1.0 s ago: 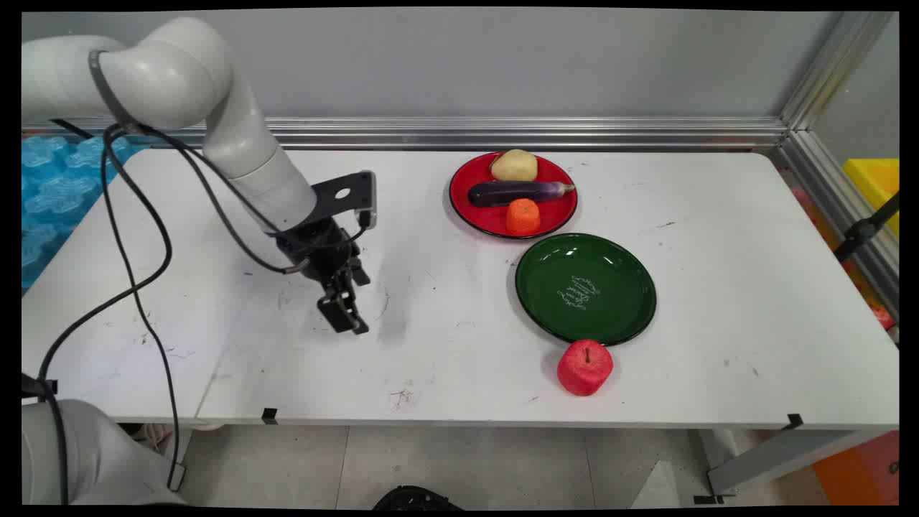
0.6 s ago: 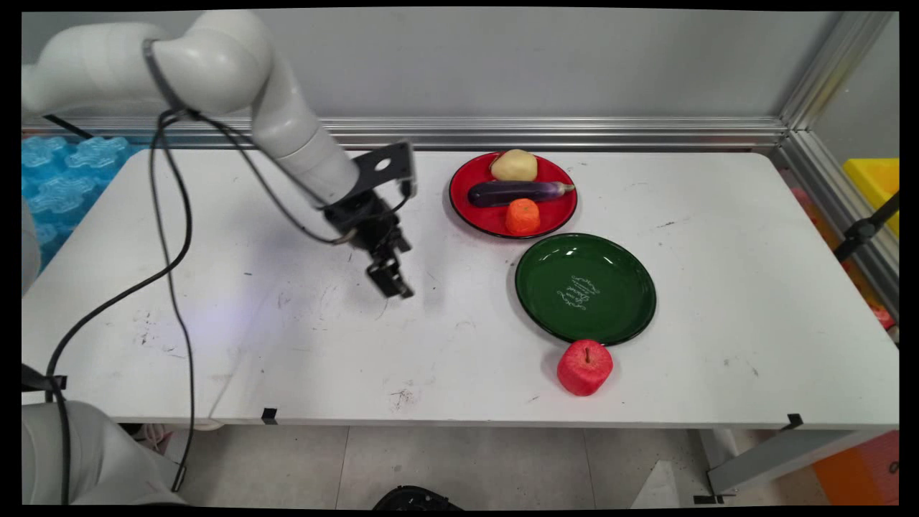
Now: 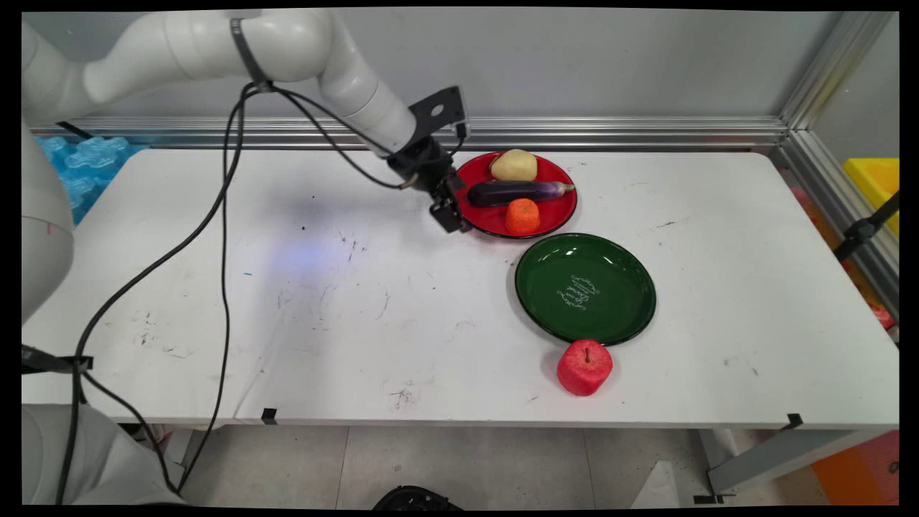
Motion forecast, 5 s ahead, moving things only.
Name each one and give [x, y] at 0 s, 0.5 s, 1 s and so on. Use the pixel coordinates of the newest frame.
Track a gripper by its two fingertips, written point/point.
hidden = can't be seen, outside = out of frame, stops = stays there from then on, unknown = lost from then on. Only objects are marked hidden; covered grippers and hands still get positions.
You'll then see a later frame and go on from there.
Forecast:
purple eggplant: [518, 192] [518, 192] [518, 192] [518, 192] [518, 191] [524, 188] [544, 175] [538, 181] [521, 196] [494, 214] [463, 234]
black robot gripper: [465, 228]/[461, 187] [483, 205]/[479, 167] [492, 201]/[494, 167] [494, 200]/[496, 173] [496, 199]/[498, 179] [504, 195]/[504, 178] [522, 184]/[522, 166] [514, 192]/[514, 173] [497, 207]/[497, 187] [471, 225]/[471, 205] [442, 244]/[442, 224]

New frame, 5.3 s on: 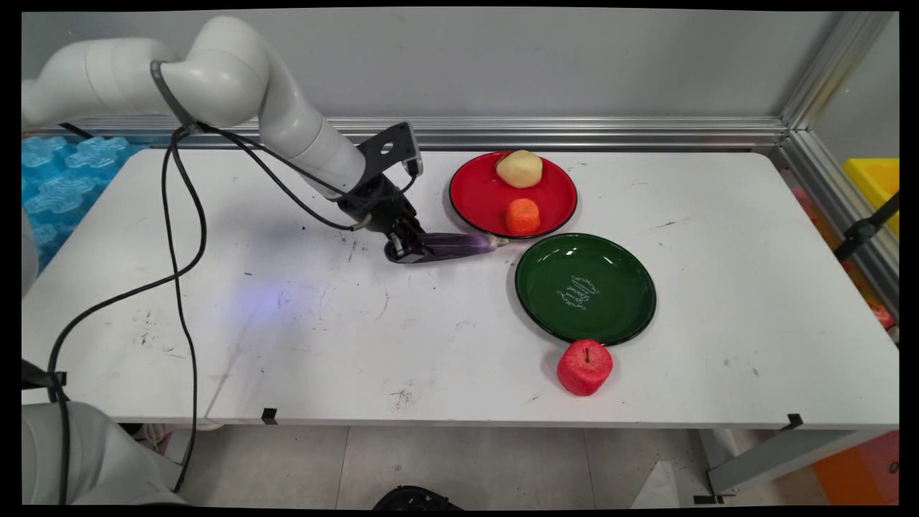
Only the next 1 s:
black robot gripper: [422, 257]/[422, 237] [431, 262]/[430, 241] [439, 274]/[435, 238]

